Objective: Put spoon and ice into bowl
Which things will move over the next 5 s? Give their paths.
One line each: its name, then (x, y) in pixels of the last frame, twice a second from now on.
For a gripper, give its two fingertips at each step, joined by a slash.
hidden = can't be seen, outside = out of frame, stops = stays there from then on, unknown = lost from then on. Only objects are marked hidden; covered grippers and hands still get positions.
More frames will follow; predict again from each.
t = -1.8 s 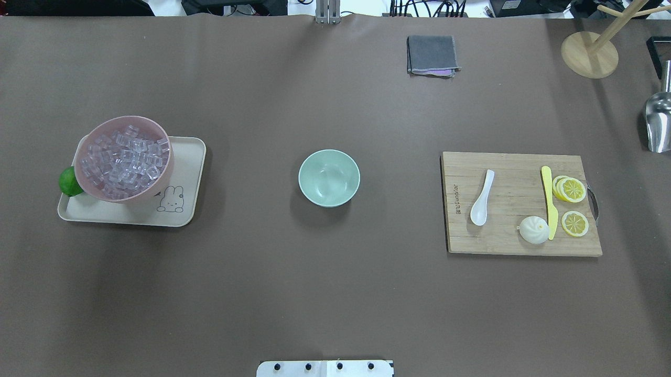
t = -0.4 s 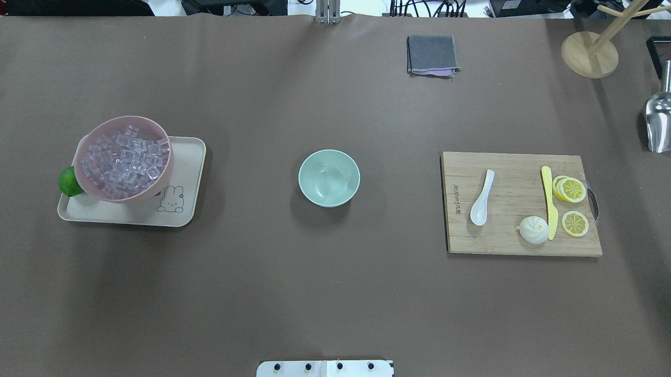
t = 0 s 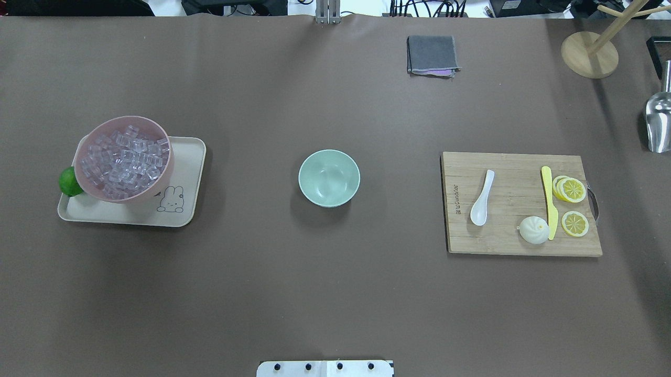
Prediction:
robot's left gripper: outside outside outside outside outside outside/(19, 87) (57, 96)/(88, 108) (86, 133)/(118, 145) (97, 154)/(131, 163) (101, 163)/(136, 172) (107, 173)/(139, 182)
robot's right gripper: outside outside outside outside outside (590, 110)/(626, 106) (535, 126)/(572, 127) (508, 133)/(550, 135) (493, 142)/(535, 145) stops

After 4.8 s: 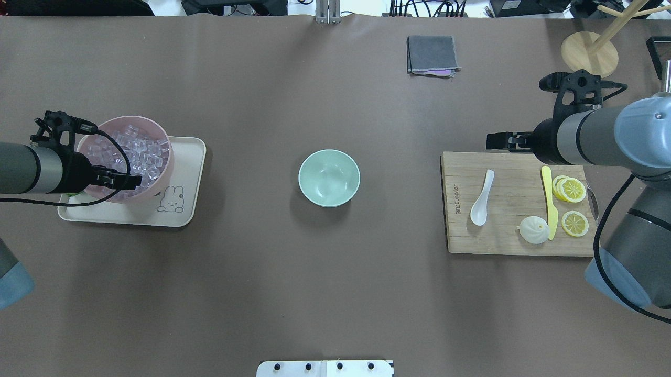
clear ice cube: (126, 180) (126, 180) (126, 180) (126, 180) (126, 180) (126, 180) (126, 180) hidden hidden (256, 130) (280, 151)
robot's left gripper: (107, 171)/(140, 181) (105, 174)/(138, 184) (105, 175)/(136, 185) (106, 175)/(136, 184) (108, 175)/(137, 185) (117, 177)/(134, 182) (114, 174)/(131, 180) (121, 168)/(138, 174) (186, 136)/(202, 138) (251, 139)/(269, 139) (295, 171)/(312, 171)
robot's right gripper: (490, 145)/(532, 146) (489, 145)/(531, 147) (489, 146)/(531, 147) (488, 147)/(530, 148) (487, 147)/(529, 149) (487, 148)/(529, 149) (486, 149)/(528, 151) (483, 152)/(524, 153) (473, 153)/(514, 156) (487, 155)/(528, 157) (492, 158)/(533, 161)

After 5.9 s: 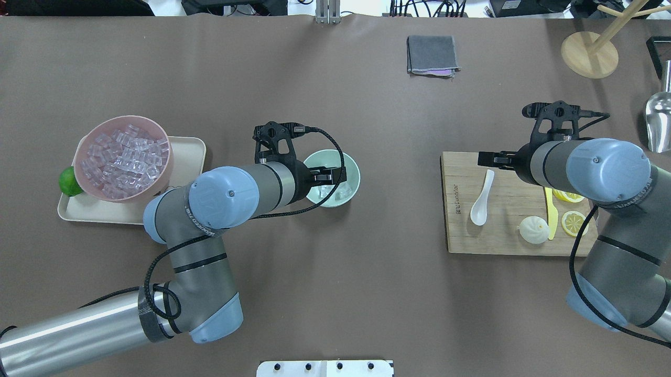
white ceramic spoon: (481, 200) (481, 200) (481, 200) (481, 200) (481, 200) (483, 200) (456, 188) (413, 170) (369, 155) hidden hidden
robot's left gripper: (307, 173)/(338, 172) (268, 150)/(307, 153) (171, 97)/(209, 110) (139, 85)/(176, 100) (138, 85)/(175, 100) (138, 86)/(175, 101) (138, 86)/(175, 101) (138, 89)/(175, 103) stops
robot's right gripper: (486, 159)/(527, 162) (483, 158)/(523, 164) (481, 162)/(517, 168) (479, 176)/(504, 180) (479, 185)/(502, 189) (481, 188)/(493, 189) (462, 179)/(469, 180) (414, 156)/(421, 158) (360, 133)/(367, 136) (348, 131)/(354, 134) (342, 141)/(349, 144)

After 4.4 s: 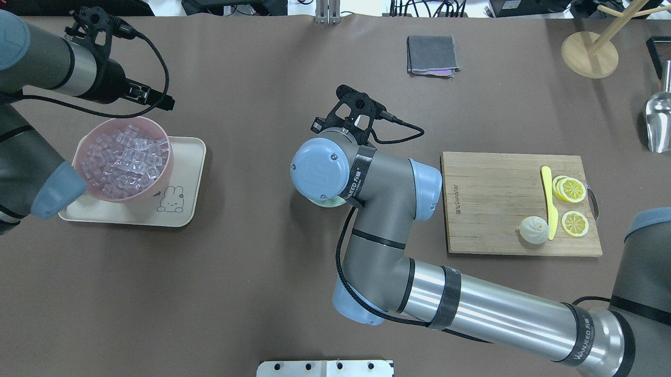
robot's left gripper: (135, 92)/(172, 106) (135, 93)/(172, 106) (135, 92)/(172, 106) (113, 87)/(150, 100) outside/(22, 59) outside outside outside outside outside outside
robot's right gripper: (348, 131)/(354, 134) (344, 139)/(350, 142) (328, 148)/(349, 158) (335, 142)/(375, 152) (418, 116)/(463, 112) (539, 108)/(583, 96) (644, 135)/outside outside outside outside outside

